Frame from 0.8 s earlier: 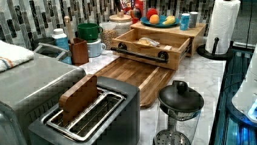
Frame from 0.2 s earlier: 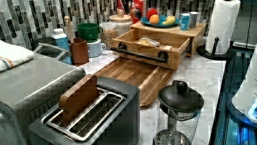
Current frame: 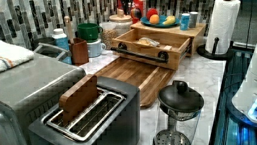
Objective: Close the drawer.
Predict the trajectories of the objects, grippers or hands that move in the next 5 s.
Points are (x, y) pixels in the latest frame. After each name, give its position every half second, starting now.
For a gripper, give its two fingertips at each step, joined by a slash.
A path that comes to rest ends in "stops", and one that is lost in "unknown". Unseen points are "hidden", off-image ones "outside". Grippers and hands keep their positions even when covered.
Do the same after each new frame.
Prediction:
wooden drawer with black handle: (151, 48) (151, 48) (151, 48) (151, 48) (151, 48) (151, 48) (151, 48) (154, 46) (157, 44) (161, 40) (165, 37)
black robot gripper: (125, 14)/(128, 13) (118, 21)/(131, 17) (111, 28)/(119, 25) (110, 41)/(112, 40) (119, 59)/(121, 58) (127, 72)/(129, 71) (129, 66)/(131, 64) (133, 61)/(135, 59) (138, 57)/(140, 56) (149, 54)/(151, 52) (157, 49)/(158, 48)

